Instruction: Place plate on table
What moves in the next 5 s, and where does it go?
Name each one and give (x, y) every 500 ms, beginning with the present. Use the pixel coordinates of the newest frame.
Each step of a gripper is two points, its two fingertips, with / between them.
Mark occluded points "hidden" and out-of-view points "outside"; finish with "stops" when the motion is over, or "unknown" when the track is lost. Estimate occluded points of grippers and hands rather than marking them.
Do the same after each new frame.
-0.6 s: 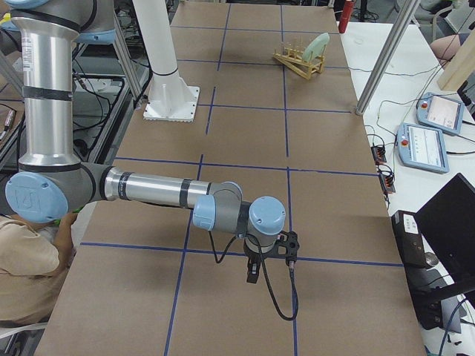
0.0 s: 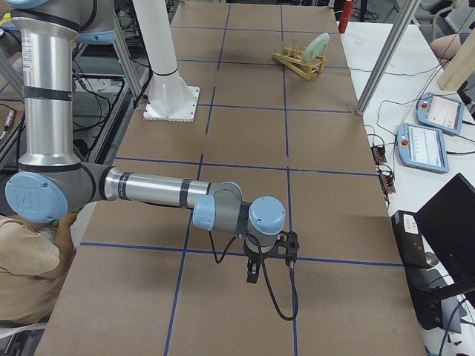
pale green plate: (315, 47) (315, 47) (315, 47) (315, 47) (315, 47) (315, 47) (315, 47) (315, 47) (314, 40) (313, 31) (286, 51)
right gripper: outside outside outside outside outside (314, 29)/(317, 27) (319, 32)/(323, 30) (324, 34)/(329, 32) (324, 27)/(328, 25) (324, 18)/(326, 16) (296, 48)/(298, 46)

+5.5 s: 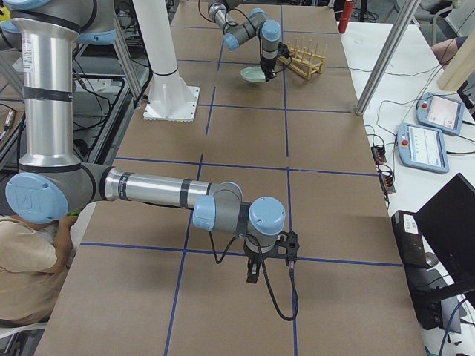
pale green plate: (256, 74) (251, 77) (245, 80) stops
right gripper: (266, 82)/(268, 79) (272, 74)/(273, 71) (277, 67)/(279, 63) (282, 44)/(284, 40) (286, 12)/(287, 9) outside outside outside outside outside outside

